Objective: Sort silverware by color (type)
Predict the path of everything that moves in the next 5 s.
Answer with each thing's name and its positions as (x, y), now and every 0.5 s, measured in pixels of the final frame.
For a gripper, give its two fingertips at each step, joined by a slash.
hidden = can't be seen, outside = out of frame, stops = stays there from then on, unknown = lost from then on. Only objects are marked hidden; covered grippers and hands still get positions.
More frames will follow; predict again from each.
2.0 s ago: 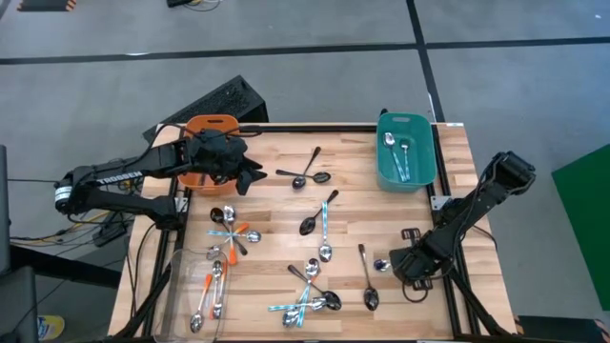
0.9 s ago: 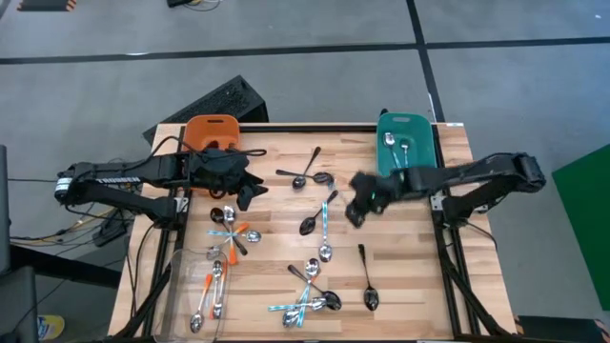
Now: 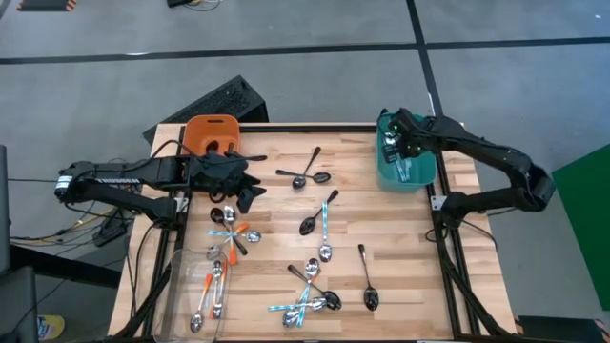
black oval spoon: (306, 176) (306, 176) (306, 176) (306, 176) (306, 176) (306, 176) (306, 176) (303, 172) (294, 162) (285, 147) (280, 141)
robot's left gripper: (261, 182)/(266, 190) (261, 181)/(266, 188) (261, 180)/(266, 188) (266, 175)/(271, 182) (266, 178)/(271, 185) (265, 189)/(269, 196) (266, 185)/(271, 191) (265, 184)/(271, 191) (265, 174)/(270, 182) (272, 157)/(276, 165) (274, 139)/(277, 150)
robot's right gripper: (401, 152)/(404, 151) (395, 158)/(406, 153) (369, 168)/(379, 163) (332, 189)/(338, 182) (326, 214)/(332, 210) (323, 189)/(329, 188) (328, 176)/(334, 175) (322, 180)/(328, 179) (319, 178)/(319, 178) (294, 148)/(294, 148) (290, 146)/(290, 146)

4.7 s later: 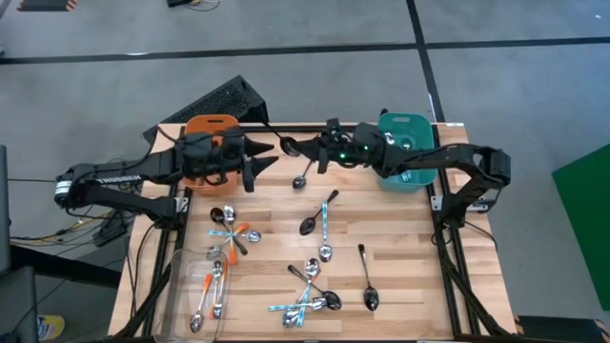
black oval spoon: (281, 139) (279, 142) (278, 144) (278, 144) (266, 142) (249, 159) (282, 161) (289, 162) (296, 163) stops
robot's left gripper: (274, 147)/(278, 157) (274, 132)/(276, 143) (284, 135)/(285, 138) (285, 134)/(285, 134) (276, 128)/(276, 128) (244, 127)/(244, 127) (247, 129)/(249, 130) (252, 126)/(256, 130) (251, 135)/(255, 139) stops
robot's right gripper: (291, 145)/(291, 145) (290, 148)/(290, 148) (289, 151)/(289, 150) (289, 150)/(289, 149) (293, 137)/(294, 135) (298, 134)/(300, 131) (319, 153)/(323, 151) (307, 188)/(309, 177) (294, 191)/(295, 181) (298, 189)/(298, 185) (297, 173)/(297, 173)

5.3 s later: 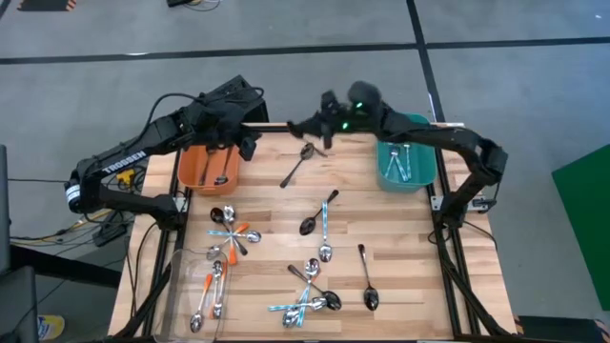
black round spoon: (307, 139) (299, 136) (297, 135) (297, 133) (290, 132) (222, 150) (213, 160) (215, 163) (219, 163) stops
robot's left gripper: (258, 131)/(262, 135) (290, 132)/(291, 138) (295, 132)/(296, 134) (300, 134)/(301, 136) (295, 133)/(295, 133) (230, 132)/(230, 132) (214, 149)/(214, 149) (208, 152)/(214, 154) (223, 131)/(231, 134) (254, 131)/(259, 137) (265, 140)/(269, 146)
robot's right gripper: (293, 130)/(293, 130) (296, 120)/(296, 120) (297, 120)/(297, 120) (298, 118)/(298, 118) (297, 115)/(295, 114) (295, 119)/(293, 117) (294, 125)/(292, 123) (294, 127)/(292, 125) (293, 133)/(292, 130) (310, 148)/(314, 145) (332, 185)/(337, 181)

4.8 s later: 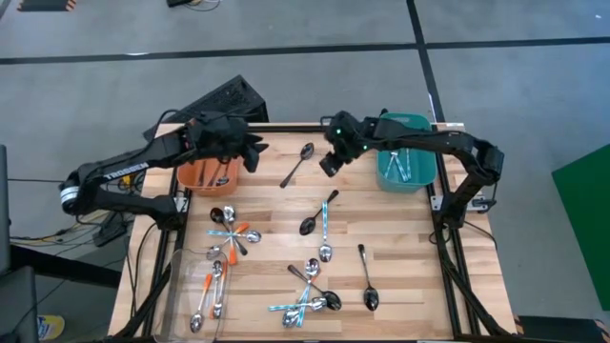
blue-handled spoon: (325, 234) (325, 234) (326, 234) (326, 234) (333, 227) (362, 167) (397, 149) (407, 160) stops
robot's left gripper: (263, 139)/(268, 145) (264, 142)/(269, 148) (266, 141)/(270, 148) (262, 144)/(265, 152) (254, 152)/(258, 160) (255, 152)/(259, 160) (263, 161)/(267, 168) (273, 173)/(276, 180) (290, 190)/(292, 197) (294, 214)/(296, 221) (285, 228)/(288, 235)
robot's right gripper: (323, 167)/(327, 163) (334, 203)/(340, 200) (320, 227)/(331, 222) (325, 234)/(332, 231) (329, 224)/(330, 223) (357, 165)/(358, 165) (395, 143)/(397, 142) (396, 156)/(409, 152) (366, 170)/(378, 165) (354, 230)/(364, 222) (366, 270)/(377, 261)

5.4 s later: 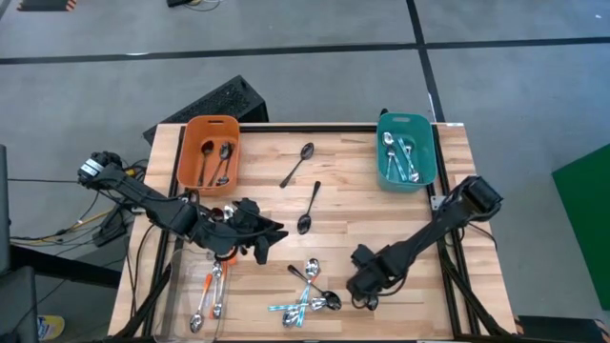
black oval spoon: (368, 282) (363, 277) (342, 256) (319, 234) (309, 235) (310, 236) (305, 200) (285, 159) (225, 150) (214, 163) (223, 167)
robot's left gripper: (284, 226)/(288, 233) (284, 227)/(288, 233) (283, 233)/(286, 239) (285, 230)/(288, 237) (287, 216)/(292, 225) (300, 209)/(301, 222) (306, 182)/(306, 183) (287, 140)/(287, 140) (229, 135)/(229, 135) (210, 145)/(214, 148) (228, 137)/(237, 141)
robot's right gripper: (364, 284)/(374, 275) (367, 278)/(368, 277) (344, 258)/(344, 258) (315, 237)/(315, 236) (309, 240)/(308, 240) (307, 237)/(307, 237) (303, 203)/(302, 203) (307, 144)/(309, 142) (311, 160)/(315, 160) (309, 186)/(313, 182) (311, 204)/(309, 196)

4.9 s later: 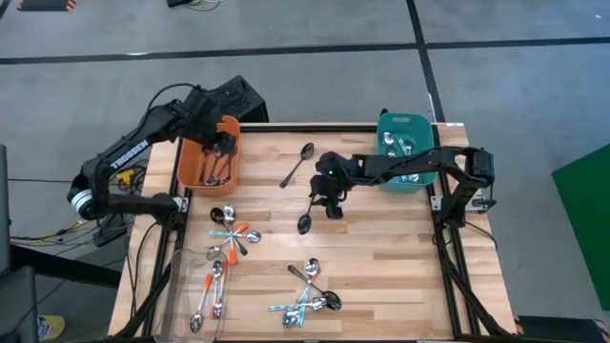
black oval spoon: (309, 211) (309, 211) (311, 211) (312, 212) (313, 187) (296, 152) (291, 152) (292, 152) (267, 154) (223, 154) (205, 167)
robot's left gripper: (222, 140)/(231, 144) (235, 153)/(243, 157) (234, 165)/(244, 169) (235, 164)/(244, 169) (245, 157)/(253, 164) (266, 143)/(271, 153) (277, 130)/(280, 142) (277, 133)/(277, 133) (255, 135)/(255, 135) (211, 133)/(211, 133) (200, 143)/(200, 143)
robot's right gripper: (311, 204)/(310, 196) (310, 207)/(308, 198) (311, 216)/(307, 206) (316, 212)/(315, 211) (308, 189)/(309, 189) (293, 146)/(293, 146) (290, 153)/(290, 153) (290, 154)/(290, 153) (288, 148)/(288, 144) (297, 159)/(301, 154) (303, 161)/(307, 157)

